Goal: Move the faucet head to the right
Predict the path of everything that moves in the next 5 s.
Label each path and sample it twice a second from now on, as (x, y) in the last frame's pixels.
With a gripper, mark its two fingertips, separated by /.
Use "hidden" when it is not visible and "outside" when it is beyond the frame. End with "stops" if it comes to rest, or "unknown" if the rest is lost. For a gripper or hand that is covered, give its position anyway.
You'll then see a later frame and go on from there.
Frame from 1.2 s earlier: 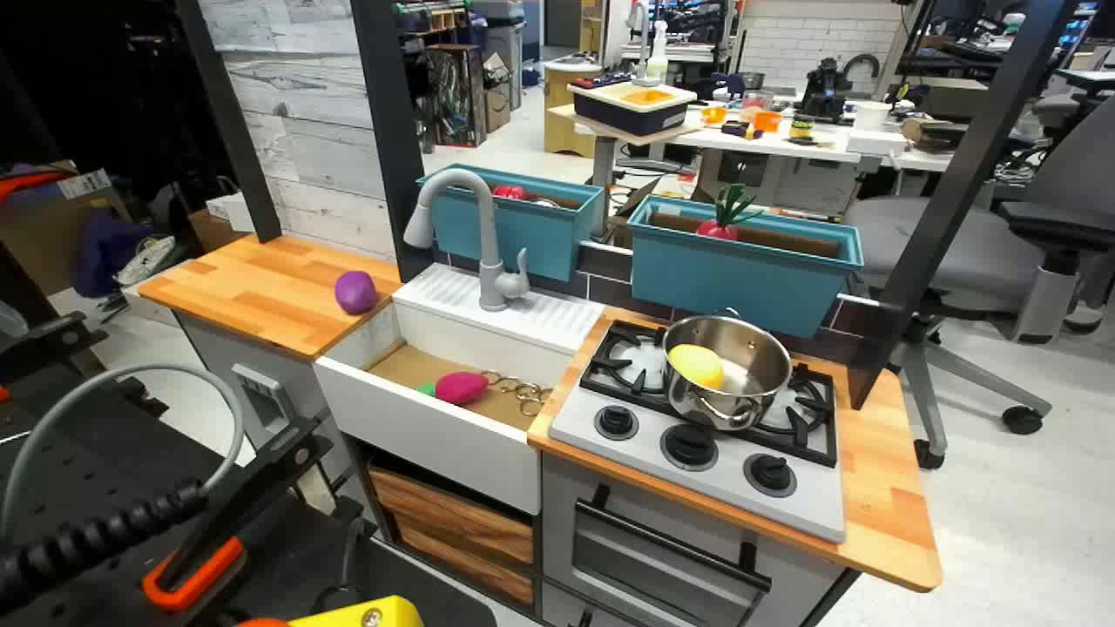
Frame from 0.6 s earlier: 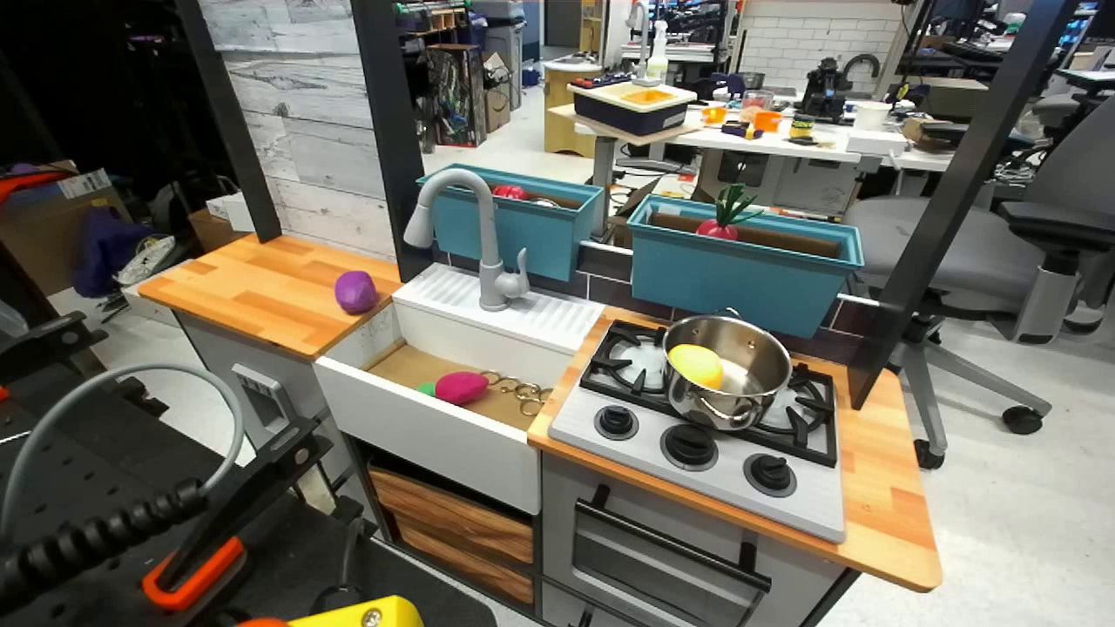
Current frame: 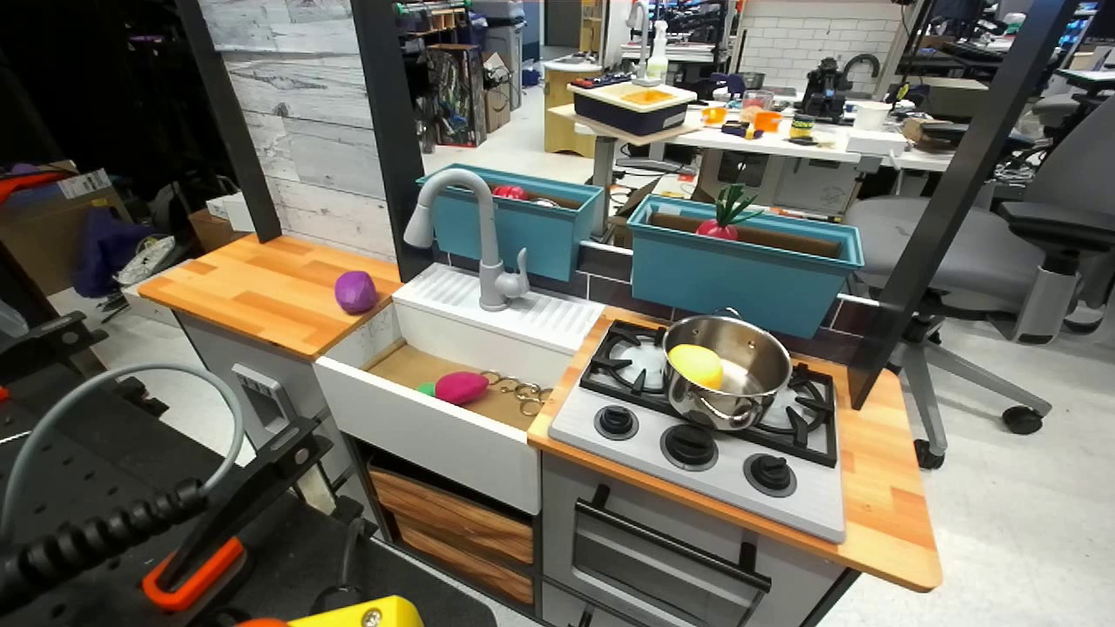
gray toy faucet: (467, 239) (467, 239) (467, 239) (467, 239) (467, 239) (467, 239) (467, 239) (467, 239) (470, 239) (477, 240) (491, 242)
gripper: outside outside outside (250, 61)/(190, 24) (360, 128)/(309, 99) (427, 192)/(381, 168) (443, 223)/(399, 199) (449, 234)/(407, 212) (457, 246)/(415, 226) (471, 254)/(429, 233) (521, 276)/(478, 252)

